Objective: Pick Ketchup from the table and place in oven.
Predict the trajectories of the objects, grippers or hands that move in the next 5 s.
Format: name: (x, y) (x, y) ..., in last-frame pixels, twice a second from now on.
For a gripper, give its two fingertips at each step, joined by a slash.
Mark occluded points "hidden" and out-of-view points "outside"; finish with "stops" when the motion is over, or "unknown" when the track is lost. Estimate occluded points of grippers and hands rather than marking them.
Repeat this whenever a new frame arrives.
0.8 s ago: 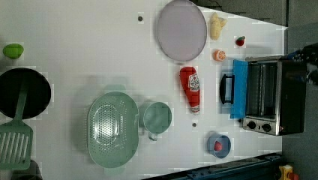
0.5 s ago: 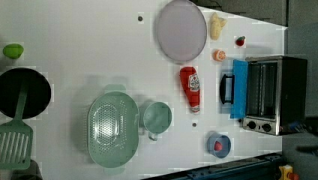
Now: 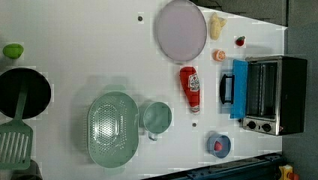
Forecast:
red plush ketchup bottle: (191, 89) (191, 89) (191, 89) (191, 89) (189, 86) (190, 85) (218, 87) (250, 82) (258, 83) (253, 89) hidden
black robot gripper: outside (251, 99)/(259, 118) (216, 93)/(221, 100) (190, 92)/(199, 93) (182, 95)/(197, 95) (185, 95)/(198, 95) (213, 97)/(225, 97) (245, 93)/(256, 91) (254, 91)/(264, 90) (252, 94)/(261, 92) (258, 89)/(267, 89)

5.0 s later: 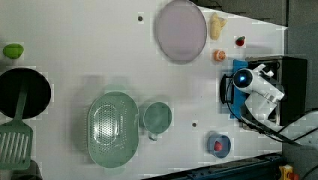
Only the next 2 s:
black robot gripper: (258, 88)/(267, 88) (256, 89)/(269, 89) (255, 80)/(267, 89) (254, 71)/(265, 89) (254, 64)/(263, 89)

